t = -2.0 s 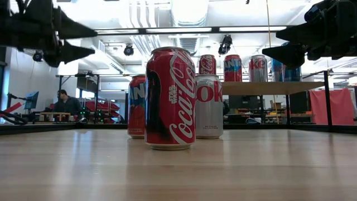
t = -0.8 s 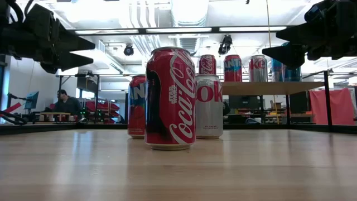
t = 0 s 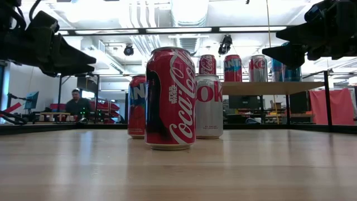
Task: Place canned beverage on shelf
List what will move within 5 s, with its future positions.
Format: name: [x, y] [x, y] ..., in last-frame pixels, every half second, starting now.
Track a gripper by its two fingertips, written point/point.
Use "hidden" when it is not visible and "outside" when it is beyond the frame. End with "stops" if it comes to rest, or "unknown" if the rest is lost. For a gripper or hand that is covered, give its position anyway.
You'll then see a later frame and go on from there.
robot's right gripper: [278, 39]/[266, 54] [278, 39]/[266, 54] [278, 38]/[266, 53] [276, 19]/[262, 47] [248, 46]/[252, 63] [220, 65]/[238, 79] [221, 66]/[249, 75] [199, 70]/[232, 80] [191, 87]/[226, 93] [184, 91]/[218, 96] [188, 93]/[220, 96]

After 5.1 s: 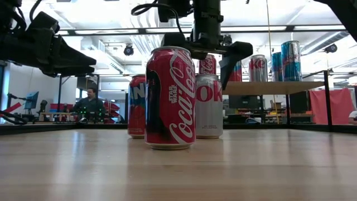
silver Diet Coke can: [208, 107] [211, 106] [213, 106] [218, 98] [225, 87] [234, 66] [238, 63] [240, 57] [242, 57] [244, 56] [245, 58]
robot's right gripper: [190, 94]/[220, 97] [195, 96]/[220, 98] [197, 93]/[223, 95] [203, 90]/[229, 91] [211, 76]/[236, 77] [224, 54]/[248, 56] [229, 56]/[250, 57] [233, 50]/[252, 52] [236, 48]/[255, 51] [239, 49]/[256, 52] [240, 50]/[257, 52]

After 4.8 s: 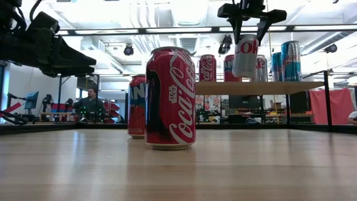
silver Diet Coke can: [245, 56] [245, 61] [246, 63] [246, 63] [247, 64] [247, 64] [248, 63] [252, 61] [254, 62] [256, 62] [259, 63]
robot's right gripper: [240, 48]/[257, 50] [240, 54]/[256, 56] [239, 56]/[256, 57] [238, 57]/[258, 58] [240, 59]/[259, 59] [240, 62]/[259, 61] [239, 63]/[259, 61] [243, 62]/[264, 59] [245, 63]/[266, 60] [245, 63]/[266, 60] [249, 63]/[271, 60]

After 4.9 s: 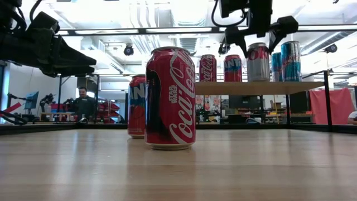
silver Diet Coke can: [258, 63] [261, 63] [261, 63] [262, 63] [264, 63] [267, 63] stops
robot's right gripper: [249, 64]/[270, 61] [252, 64]/[273, 62] [254, 66]/[275, 64] [253, 66]/[275, 64] [254, 66]/[275, 64] [257, 65]/[279, 63] [259, 63]/[280, 61] [259, 65]/[280, 62] [257, 65]/[278, 63] [258, 66]/[279, 64] [260, 70]/[282, 67]

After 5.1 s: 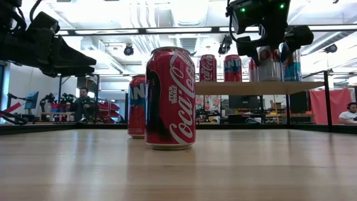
robot's right gripper: [260, 71]/[282, 68] [258, 68]/[280, 66] [257, 67]/[279, 65] [262, 72]/[285, 70] [266, 75]/[290, 72] [267, 75]/[290, 72] [269, 80]/[293, 75] [238, 73]/[266, 77] [198, 78]/[228, 86] [178, 82]/[209, 85] [141, 58]/[169, 70]

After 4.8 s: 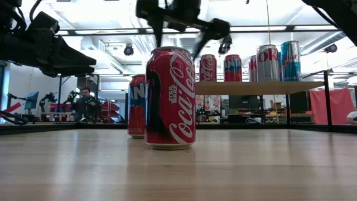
red and blue Dasani can: [143, 107] [142, 107] [141, 107] [141, 107] [142, 107] [144, 107] hidden [189, 101] [204, 98] [218, 102] [232, 105]
robot's right gripper: [161, 65]/[191, 72] [131, 72]/[158, 83] [131, 78]/[158, 88] [124, 85]/[156, 96] [123, 92]/[155, 102] [130, 97]/[154, 104] [153, 103]/[177, 106] [171, 98]/[195, 99] [186, 96]/[207, 96] [203, 90]/[225, 92] [224, 103]/[248, 105]

